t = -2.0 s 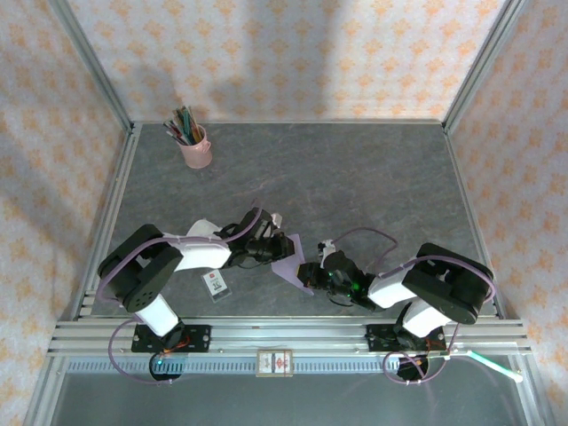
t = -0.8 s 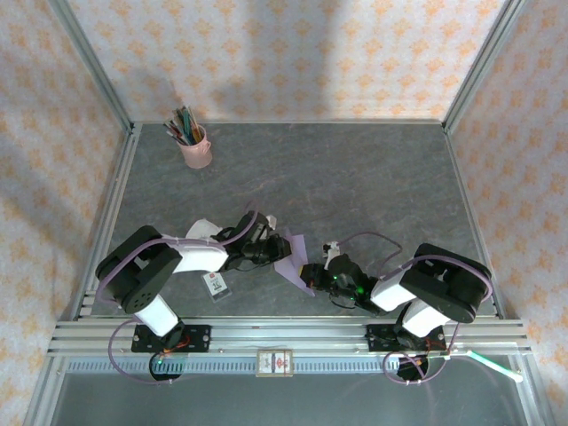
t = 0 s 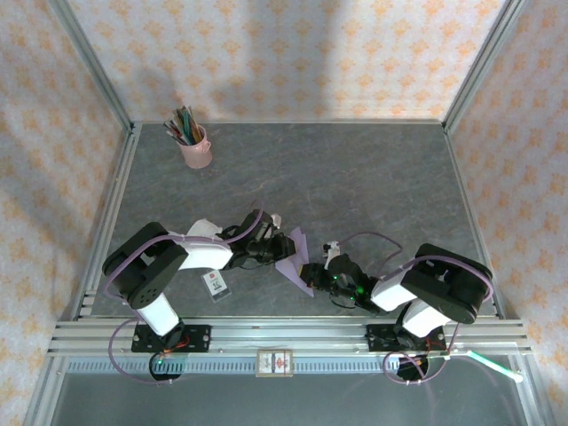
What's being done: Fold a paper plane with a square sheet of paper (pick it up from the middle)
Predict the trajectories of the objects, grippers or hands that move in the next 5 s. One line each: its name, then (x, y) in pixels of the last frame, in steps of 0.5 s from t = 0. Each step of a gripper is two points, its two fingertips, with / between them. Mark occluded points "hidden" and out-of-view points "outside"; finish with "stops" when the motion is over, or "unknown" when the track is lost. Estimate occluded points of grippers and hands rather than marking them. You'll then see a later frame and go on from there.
folded purple paper: (294, 261) (294, 261) (295, 260) (296, 260) (298, 260) (299, 259) (300, 258) (299, 257) (304, 257) stops
robot's left gripper: (292, 252)/(296, 250) (287, 252)/(291, 250) (295, 257)/(299, 255) (297, 258)/(301, 257) (299, 256)/(303, 254) (299, 256)/(303, 254) (299, 255)/(303, 254) (299, 255)/(303, 254) (301, 251)/(306, 249) (303, 252)/(307, 251) (306, 252)/(311, 250)
robot's right gripper: (300, 269)/(301, 270) (301, 270)/(301, 270) (301, 270)/(301, 270) (301, 269)/(303, 270) (304, 270)/(307, 271) (301, 271)/(307, 271) (302, 274)/(309, 273) (306, 273)/(307, 273) (314, 271)/(314, 271) stops

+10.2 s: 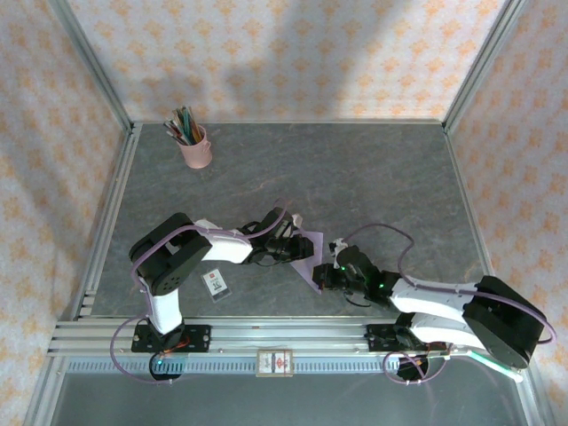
robot's right gripper: (313, 273)/(313, 273) (316, 279)/(316, 279) (314, 280)/(314, 280) (317, 282)/(317, 282) (317, 281)/(317, 281) (313, 279)/(314, 279) (314, 284)/(314, 284) (315, 286)/(315, 286) (315, 287)/(315, 287) (315, 290)/(315, 290) (316, 292)/(316, 292)

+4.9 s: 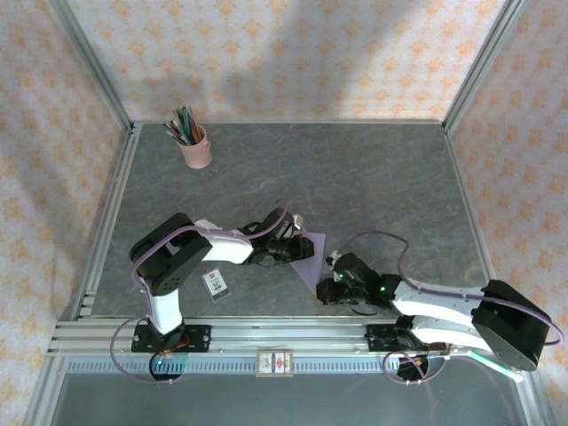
robot's left gripper: (308, 253)/(314, 251) (308, 253)/(314, 251) (308, 253)/(314, 251) (308, 252)/(314, 251) (308, 250)/(314, 249) (311, 252)/(313, 251) (315, 271)/(316, 270) (315, 272)/(316, 271) (312, 257)/(314, 257) (313, 249)/(316, 249) (311, 237)/(315, 236)
robot's right gripper: (316, 292)/(316, 292) (312, 285)/(312, 285) stops

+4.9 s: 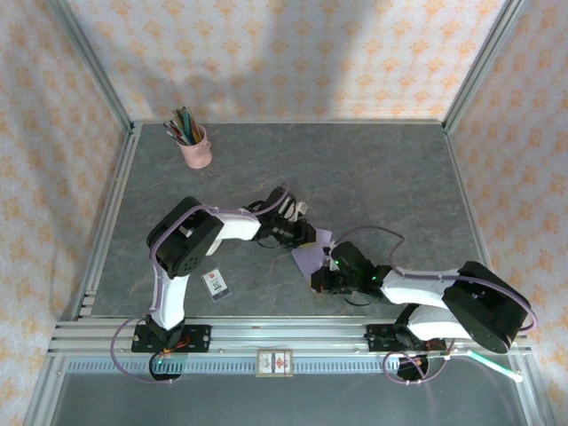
folded purple paper: (311, 254) (311, 253) (311, 249) (311, 245) (311, 241) (313, 238) (316, 237) (322, 238) (299, 242) (340, 219) (336, 222)
robot's left gripper: (313, 241)/(316, 240) (311, 227)/(315, 225) (296, 207)/(301, 205) (289, 233)/(295, 231) (296, 239)/(302, 238) (294, 238)/(300, 237) (276, 229)/(281, 227) (238, 213)/(243, 210) (227, 219)/(233, 215) stops
robot's right gripper: (312, 284)/(312, 284) (312, 284)/(312, 284) (312, 282)/(312, 282) (318, 255)/(321, 255) (316, 246)/(323, 248) (314, 247)/(317, 247) (332, 225)/(332, 225) (321, 239)/(321, 239) (296, 249)/(296, 249) (338, 227)/(338, 227) (324, 240)/(324, 240)

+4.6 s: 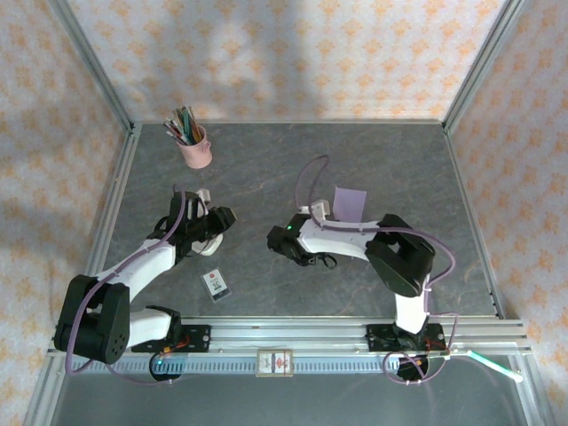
folded purple paper: (348, 214) (333, 224) (319, 234) (311, 236) (306, 235) (306, 240) (307, 248) (309, 248) (311, 247) (314, 246) (317, 246)
robot's left gripper: (228, 220)/(234, 216) (225, 221)/(231, 217) (227, 222)/(233, 218) (261, 238)/(267, 235) (270, 248)/(276, 245) (280, 249)/(285, 246) (296, 244)/(298, 243) (300, 249)/(301, 248) (302, 246)/(303, 246) (294, 254)/(295, 254) (304, 260)/(305, 260)
robot's right gripper: (344, 227)/(344, 227) (318, 243)/(318, 243) (293, 243)/(299, 241) (325, 240)/(329, 240) (311, 247)/(311, 247) (303, 251)/(304, 251) (304, 259)/(304, 259) (302, 256)/(303, 257) (305, 268)/(306, 268) stops

